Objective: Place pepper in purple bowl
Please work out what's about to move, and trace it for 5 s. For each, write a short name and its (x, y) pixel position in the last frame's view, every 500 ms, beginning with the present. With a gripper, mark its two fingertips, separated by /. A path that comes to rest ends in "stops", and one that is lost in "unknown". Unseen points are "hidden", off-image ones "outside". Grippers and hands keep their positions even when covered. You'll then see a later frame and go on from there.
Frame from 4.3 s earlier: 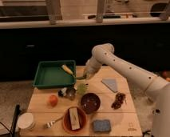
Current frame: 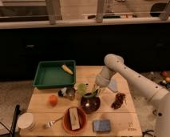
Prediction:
green chili pepper: (91, 95) (92, 95) (92, 95) (92, 96) (92, 96) (91, 97) (90, 98) (90, 98) (91, 100) (93, 103) (93, 103)
robot gripper: (92, 93)/(97, 96) (93, 93)/(98, 96) (94, 93)/(99, 96) (94, 93)/(99, 97) (94, 93)/(99, 97) (92, 95)/(97, 98) (91, 95)/(97, 99) (91, 96)/(96, 99) (89, 93)/(99, 100) (86, 89)/(103, 100) (86, 88)/(103, 99)

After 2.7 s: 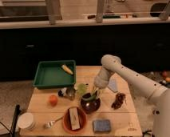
green chili pepper: (90, 98) (90, 98) (90, 99) (92, 102) stops
robot gripper: (92, 95)/(97, 99) (91, 96)/(96, 99) (91, 96)/(96, 99) (87, 91)/(101, 100) (86, 89)/(103, 100) stops

